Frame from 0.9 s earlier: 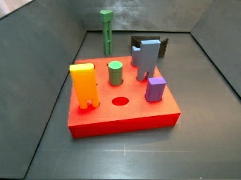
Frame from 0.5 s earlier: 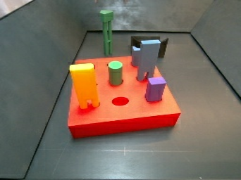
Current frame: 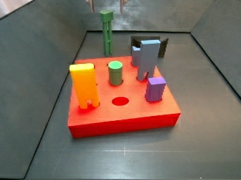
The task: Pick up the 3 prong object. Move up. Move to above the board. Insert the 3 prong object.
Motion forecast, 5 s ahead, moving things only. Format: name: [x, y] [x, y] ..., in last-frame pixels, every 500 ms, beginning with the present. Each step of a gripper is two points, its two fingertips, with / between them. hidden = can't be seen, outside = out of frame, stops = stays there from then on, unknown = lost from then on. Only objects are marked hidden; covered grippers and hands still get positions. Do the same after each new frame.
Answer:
green three-prong peg: [107, 32] [108, 31] [109, 31] [108, 28] [107, 22] [106, 16] [107, 10] [108, 3] [111, 2] [114, 3] [116, 4]
gripper: [121, 13]/[96, 13] [122, 22]/[98, 22] [116, 24]/[106, 24] [116, 25]/[105, 25] [114, 22]/[104, 22] [114, 5]/[102, 5] outside outside outside outside outside

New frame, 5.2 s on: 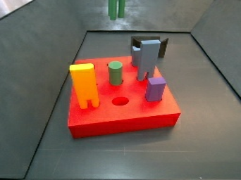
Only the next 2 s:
green three-prong peg: [116, 4] [112, 12] [114, 24] [116, 33] [115, 38]
gripper: outside outside [124, 9]/[109, 10] [128, 21]/[114, 22] [124, 27]/[110, 28]

